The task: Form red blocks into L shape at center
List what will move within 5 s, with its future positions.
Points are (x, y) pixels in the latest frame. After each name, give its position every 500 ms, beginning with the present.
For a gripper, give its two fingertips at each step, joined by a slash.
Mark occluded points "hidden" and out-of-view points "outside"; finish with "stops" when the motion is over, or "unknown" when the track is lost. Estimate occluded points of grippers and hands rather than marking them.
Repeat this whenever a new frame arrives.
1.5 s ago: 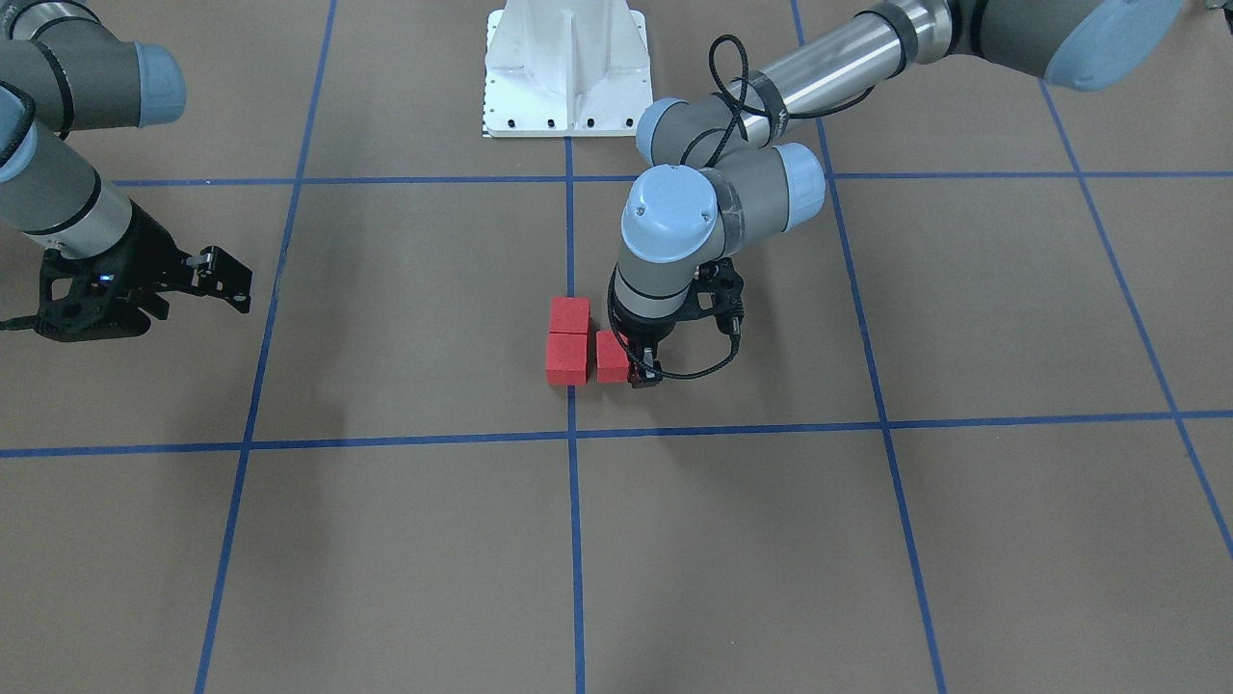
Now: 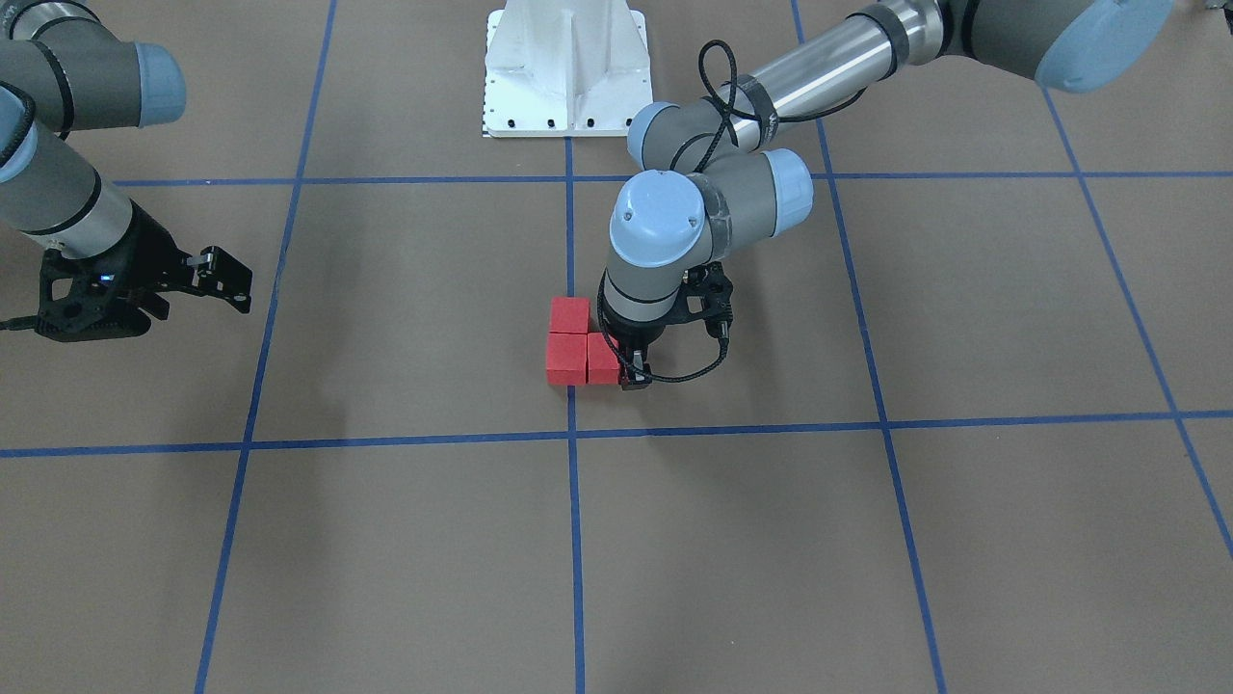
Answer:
robot's left gripper: (621, 346)/(626, 381) (621, 347)/(626, 382) (621, 348)/(626, 383) (621, 348)/(625, 384) (621, 349)/(625, 384) (620, 348)/(625, 385) (619, 334)/(627, 394) (618, 331)/(625, 392) (664, 292)/(662, 351) (832, 228)/(803, 271) (985, 234)/(931, 251)
robot's right gripper: (246, 307)/(171, 313) (246, 307)/(171, 313) (246, 307)/(171, 313) (246, 307)/(171, 313) (246, 307)/(171, 313) (245, 307)/(171, 313) (245, 307)/(170, 313) (245, 307)/(171, 313) (245, 306)/(170, 313) (240, 307)/(165, 314) (155, 308)/(76, 309)

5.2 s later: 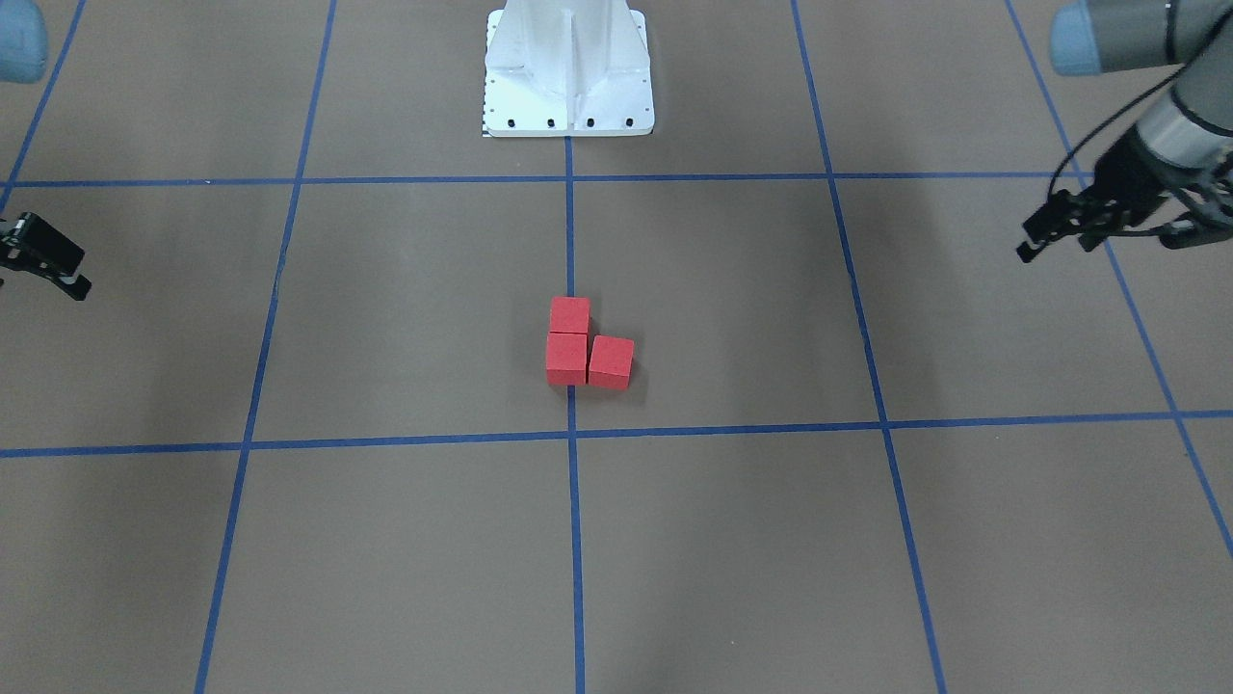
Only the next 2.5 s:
robot's left gripper: (1080, 250)/(1022, 259) (1210, 266)/(1147, 267) (1230, 267)/(1167, 270) (1229, 269)/(1165, 272) outside/(1177, 270) outside/(1214, 269)
robot's right gripper: (83, 294)/(3, 291) outside outside outside outside outside

